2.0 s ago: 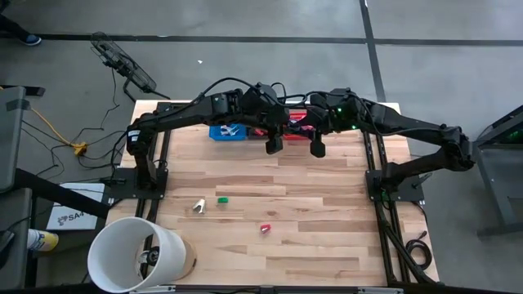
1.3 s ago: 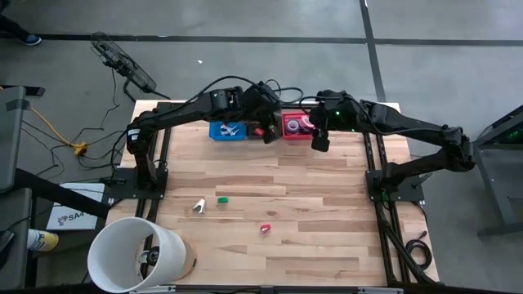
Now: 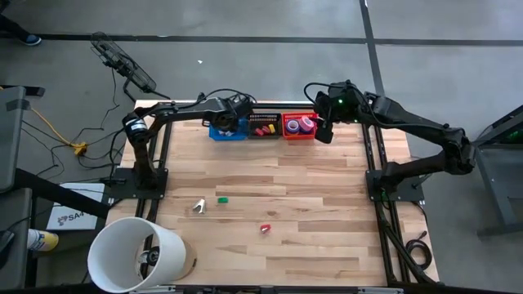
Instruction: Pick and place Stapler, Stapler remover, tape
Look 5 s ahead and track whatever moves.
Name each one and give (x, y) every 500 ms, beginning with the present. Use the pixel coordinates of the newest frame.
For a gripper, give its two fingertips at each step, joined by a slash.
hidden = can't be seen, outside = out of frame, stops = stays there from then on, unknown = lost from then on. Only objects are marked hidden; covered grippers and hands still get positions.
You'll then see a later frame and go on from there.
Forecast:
robot's left gripper: (225, 124)/(230, 125) (224, 124)/(230, 125) (222, 121)/(234, 123) (219, 122)/(230, 127) (212, 134)/(223, 141) (206, 152)/(217, 158) (196, 178)/(208, 183) (192, 193)/(204, 198) (193, 199)/(205, 203) (195, 202)/(206, 206) (193, 208)/(205, 212)

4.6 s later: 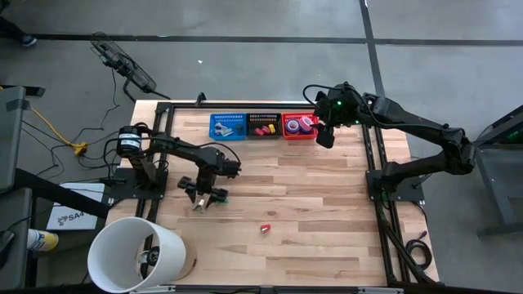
white and silver staple remover: (199, 206) (199, 206) (199, 204) (208, 195) hidden hidden hidden (229, 127) (230, 127) hidden (230, 127)
robot's left gripper: (194, 203)/(206, 207) (194, 208)/(205, 212) (197, 208)/(202, 210) (208, 198)/(213, 200) (228, 160)/(232, 163) (231, 133)/(236, 133) (228, 125)/(233, 125) (225, 125)/(231, 125) (223, 125)/(233, 125) (223, 135)/(232, 141) (222, 163)/(223, 174)

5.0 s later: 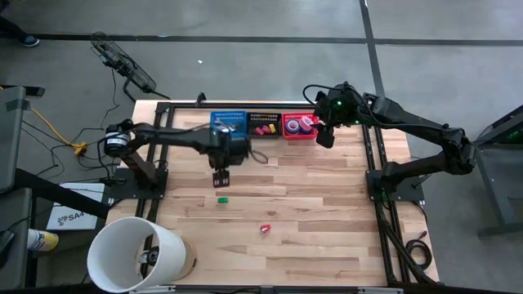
robot's left gripper: (222, 163)/(223, 174) (223, 185)/(221, 196) (226, 193)/(224, 205) (228, 194)/(226, 206) (225, 195)/(223, 205) (224, 199)/(224, 203) (245, 184)/(246, 187) (264, 144)/(266, 147) (258, 120)/(261, 121) stops

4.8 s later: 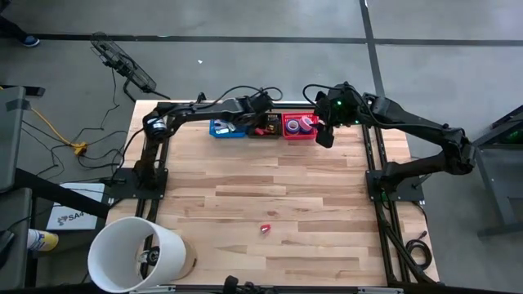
robot's left gripper: (260, 121)/(263, 122) (258, 121)/(263, 122) (256, 123)/(264, 126) (252, 137)/(257, 144) (240, 161)/(244, 170) (230, 169)/(233, 179) (211, 185)/(216, 193) (216, 182)/(220, 190) (221, 178)/(221, 185) (222, 176)/(222, 178) (222, 168)/(222, 168)
robot's right gripper: (310, 125)/(312, 116) (310, 126)/(313, 116) (310, 126)/(313, 117) (312, 128)/(314, 118) (315, 133)/(316, 123) (311, 153)/(310, 144) (297, 178)/(295, 168) (280, 214)/(278, 204) (271, 224)/(269, 213) (270, 227)/(268, 218) (268, 228)/(265, 218)

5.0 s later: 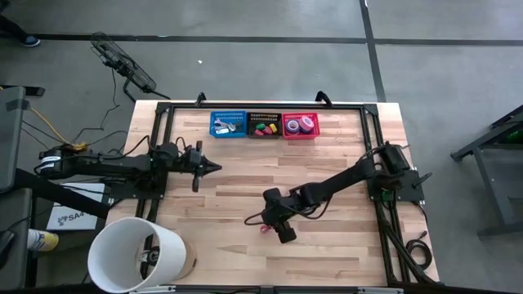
small pink stapler: (265, 229) (265, 229) hidden hidden hidden (266, 171) (265, 152) (265, 134) hidden hidden (266, 130)
robot's left gripper: (222, 168)/(222, 168) (222, 169)/(222, 169) (221, 171)/(221, 171) (221, 171)/(221, 171) (221, 171)/(221, 171) (221, 171)/(221, 171) (221, 171)/(221, 171) (219, 176)/(219, 176) (213, 174)/(213, 174) (207, 170)/(207, 170) (206, 170)/(206, 170)
robot's right gripper: (268, 228)/(265, 218) (269, 233)/(265, 223) (267, 233)/(263, 224) (265, 230)/(263, 226) (264, 221)/(263, 219) (265, 191)/(265, 189) (266, 156)/(266, 153) (264, 129)/(265, 127) (267, 129)/(269, 128) (270, 127)/(272, 126) (267, 129)/(273, 126)

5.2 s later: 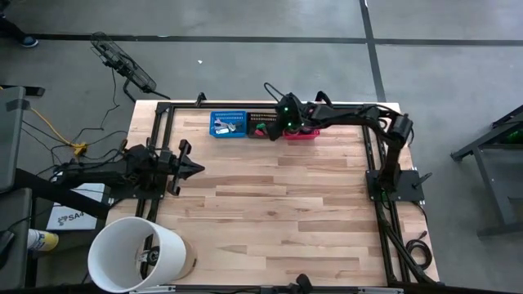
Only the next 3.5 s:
robot's right gripper: (267, 128)/(274, 124) (281, 124)/(285, 118) (297, 126)/(301, 117) (298, 154)/(299, 144) (290, 176)/(290, 168) (310, 174)/(310, 168) (321, 171)/(321, 165) (324, 171)/(325, 164)

